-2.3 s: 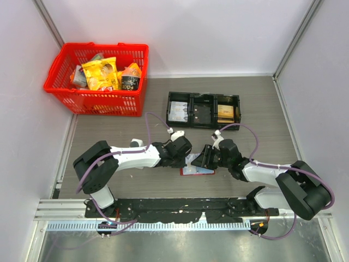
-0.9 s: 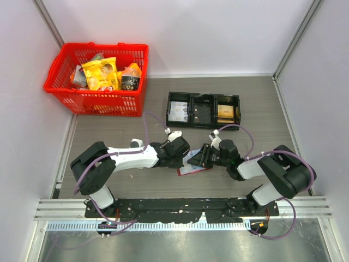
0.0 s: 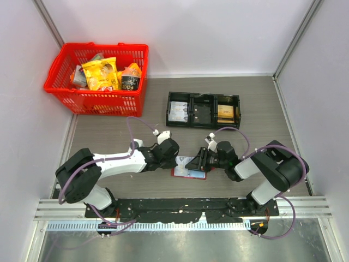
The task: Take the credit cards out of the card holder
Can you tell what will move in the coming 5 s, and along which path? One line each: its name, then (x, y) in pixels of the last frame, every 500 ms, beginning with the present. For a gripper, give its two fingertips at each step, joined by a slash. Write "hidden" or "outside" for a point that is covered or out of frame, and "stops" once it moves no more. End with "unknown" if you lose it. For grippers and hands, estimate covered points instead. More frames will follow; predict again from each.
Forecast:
white credit card: (183, 166) (183, 166) (183, 166) (185, 165) (186, 165) (188, 164) (190, 164) (193, 164) (197, 164) stops
robot's left gripper: (175, 163)/(175, 163) (175, 164)/(175, 164) (176, 164)/(176, 164) (176, 164)/(176, 164) (178, 164)/(178, 164) (178, 164)/(178, 164) (178, 164)/(178, 164) (178, 164)/(178, 164) (178, 164)/(178, 164) (177, 165)/(178, 165) (175, 160)/(182, 159)
robot's right gripper: (185, 167)/(188, 168) (186, 167)/(189, 168) (186, 166)/(188, 167) (185, 164)/(188, 165) (184, 164)/(186, 166) (184, 163)/(185, 165) (189, 161)/(191, 163) (195, 162)/(195, 163) (202, 162)/(202, 162) (207, 162)/(207, 162) (208, 159)/(210, 160)

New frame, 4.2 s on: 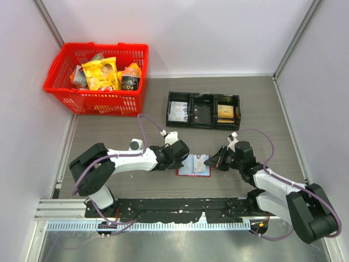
white credit card: (200, 164) (200, 164) (200, 165) (200, 165) (200, 165) (200, 165) (199, 165) (197, 164) (194, 163) (191, 162) (192, 160)
robot's left gripper: (179, 164)/(179, 164) (174, 163)/(179, 163) (184, 162)/(191, 161) (190, 167)/(199, 167) (192, 168)/(199, 168) (192, 168)/(198, 168) (191, 169)/(198, 168) (192, 169)/(194, 168) (193, 167)/(193, 167) (187, 164)/(187, 164) (186, 162)/(186, 162)
robot's right gripper: (205, 162)/(205, 162) (209, 159)/(209, 159) (206, 157)/(211, 159) (204, 154)/(209, 155) (203, 156)/(207, 157) (203, 164)/(206, 165) (200, 165)/(203, 166) (200, 164)/(203, 166) (200, 164)/(204, 165) (198, 153)/(205, 152) (199, 150)/(204, 143)

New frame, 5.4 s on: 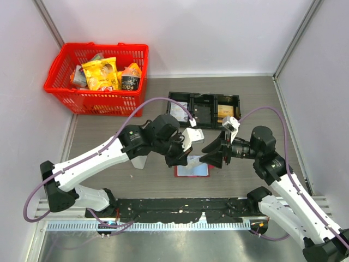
white credit card: (194, 162) (194, 160) (189, 144) (188, 134) (188, 132) (183, 123) (179, 112) stops
robot's left gripper: (187, 164)/(187, 164) (186, 160)/(186, 160) (164, 131)/(177, 140) (170, 131)/(180, 134) (179, 131)/(181, 132) (179, 128)/(179, 128) (177, 110)/(177, 110) (178, 112)/(178, 112) (171, 112)/(183, 110) (153, 103)/(172, 101) (131, 128)/(149, 127)
robot's right gripper: (200, 159)/(202, 150) (199, 156)/(199, 156) (195, 140)/(195, 140) (196, 131)/(196, 131) (196, 130)/(196, 130) (195, 131)/(200, 130) (208, 139)/(220, 139) (210, 142)/(222, 140) (209, 145)/(222, 143) (204, 149)/(216, 147) (186, 162)/(198, 158)

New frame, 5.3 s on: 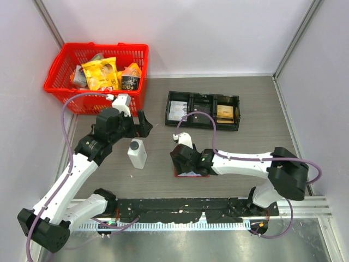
red card holder: (192, 166) (192, 166) (195, 166) (199, 165) (201, 164) (201, 164) (201, 164) (202, 164) (201, 163) (198, 162) (195, 162)
white credit card: (184, 166) (184, 166) (187, 166) (191, 165) (193, 164) (194, 164) (194, 164) (194, 164) (193, 164) (190, 164) (188, 164)
robot's left gripper: (133, 124)/(151, 125) (136, 122)/(154, 123) (156, 131)/(172, 135) (168, 147)/(183, 150) (178, 155)/(193, 157) (180, 159)/(192, 160) (184, 160)/(191, 161) (186, 164)/(188, 164) (186, 164)/(186, 164) (183, 165)/(183, 165) (179, 165)/(179, 165)
robot's right gripper: (178, 167)/(190, 162) (178, 169)/(188, 165) (184, 168)/(190, 166) (200, 162)/(206, 162) (213, 156)/(222, 159) (198, 155)/(206, 156) (196, 159)/(202, 160) (195, 161)/(200, 162) (194, 162)/(198, 163) (190, 160)/(193, 161) (187, 161)/(190, 161)

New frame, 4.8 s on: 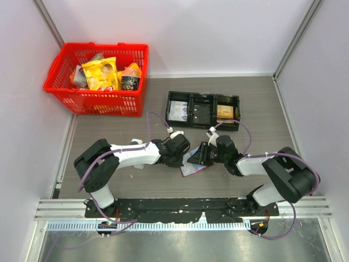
red card holder: (195, 161) (193, 164) (192, 166) (192, 166) (192, 167) (189, 168) (189, 168) (189, 168) stops
white credit card: (188, 164) (186, 165) (185, 166) (184, 166) (184, 166) (182, 167) (182, 168) (182, 167) stops

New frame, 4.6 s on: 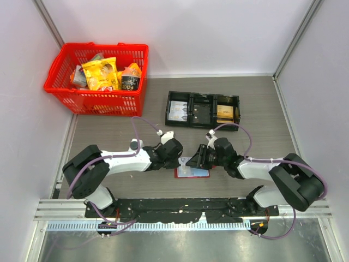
robot's right gripper: (186, 164)/(190, 165) (187, 168)/(191, 169) (187, 168)/(191, 170) (188, 169)/(192, 170) (187, 169)/(191, 171) (187, 169)/(190, 170) (185, 170)/(188, 172) (187, 162)/(189, 163) (183, 164)/(186, 165) (183, 162)/(186, 164) (191, 158)/(192, 160)

